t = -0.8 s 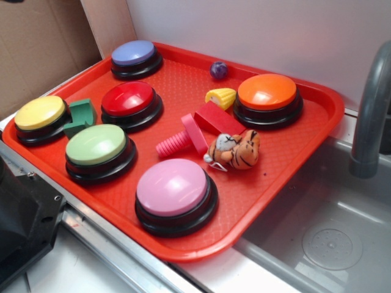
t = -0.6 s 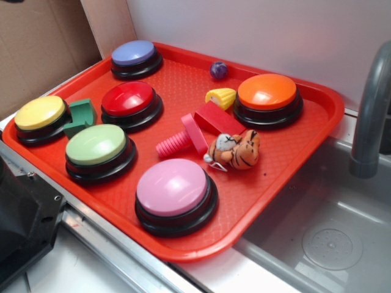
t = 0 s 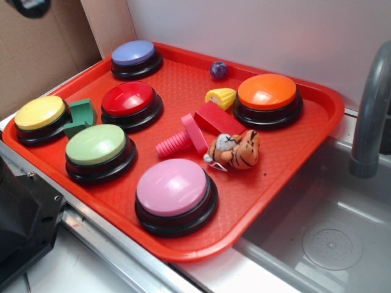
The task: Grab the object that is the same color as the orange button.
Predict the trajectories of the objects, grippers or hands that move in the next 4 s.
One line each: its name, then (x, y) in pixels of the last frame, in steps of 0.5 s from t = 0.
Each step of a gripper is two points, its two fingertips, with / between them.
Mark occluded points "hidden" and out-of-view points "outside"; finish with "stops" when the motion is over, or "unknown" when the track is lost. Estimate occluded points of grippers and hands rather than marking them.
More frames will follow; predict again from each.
orange plush tiger: (234, 151) (234, 151) (234, 151) (234, 151) (234, 151) (235, 151) (233, 151) (226, 130) (189, 71)
robot's right gripper: outside/(50, 13) (122, 21)/(132, 48) (209, 74)/(214, 108) (246, 118)/(246, 154) (243, 132)/(242, 170) (234, 134)/(233, 171) (233, 142)/(232, 165) (224, 129)/(226, 150) (172, 69)/(184, 83)

